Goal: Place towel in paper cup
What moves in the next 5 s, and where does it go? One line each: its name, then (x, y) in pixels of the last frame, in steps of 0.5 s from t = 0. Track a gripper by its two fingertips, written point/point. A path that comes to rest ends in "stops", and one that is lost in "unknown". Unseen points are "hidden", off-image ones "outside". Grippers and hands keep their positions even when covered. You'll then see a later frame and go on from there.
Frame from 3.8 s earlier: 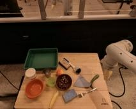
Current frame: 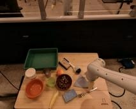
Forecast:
blue-gray towel: (82, 83) (82, 83) (82, 83) (80, 82) (77, 82) (74, 81) (72, 81) (69, 80) (66, 80) (63, 79) (61, 79)
robot's right gripper: (90, 89)/(85, 75) (90, 89)/(85, 76) (87, 89)/(82, 76) (84, 88)/(80, 78) (83, 83)/(82, 81) (83, 83)/(83, 82) (82, 79)/(81, 78) (78, 71)/(78, 71) (72, 72)/(72, 72) (68, 73)/(67, 72) (64, 72)/(64, 72)

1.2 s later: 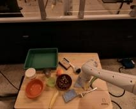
blue-gray towel: (81, 83) (79, 82) (76, 82) (73, 81) (70, 81) (68, 80) (65, 79) (62, 79) (59, 78) (57, 78) (54, 77)
robot's right gripper: (86, 89)/(80, 77) (84, 87)/(81, 80) (83, 83)/(82, 82) (83, 83)/(83, 82) (80, 75)/(80, 74) (78, 72)/(77, 71) (71, 72)/(70, 72) (66, 73)/(65, 72) (63, 72)/(63, 72) (61, 73)/(60, 72) (58, 73)/(57, 73)

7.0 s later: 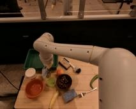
blue-gray towel: (45, 73) (40, 71) (36, 70) (31, 71) (29, 72) (30, 72) (30, 73) (31, 73) stops
robot's right gripper: (48, 68)/(47, 68) (42, 67)/(42, 66) (38, 67)/(37, 66) (32, 68)/(31, 67) (31, 69)/(28, 69) (35, 71)/(23, 69) (36, 71)/(21, 68) stops

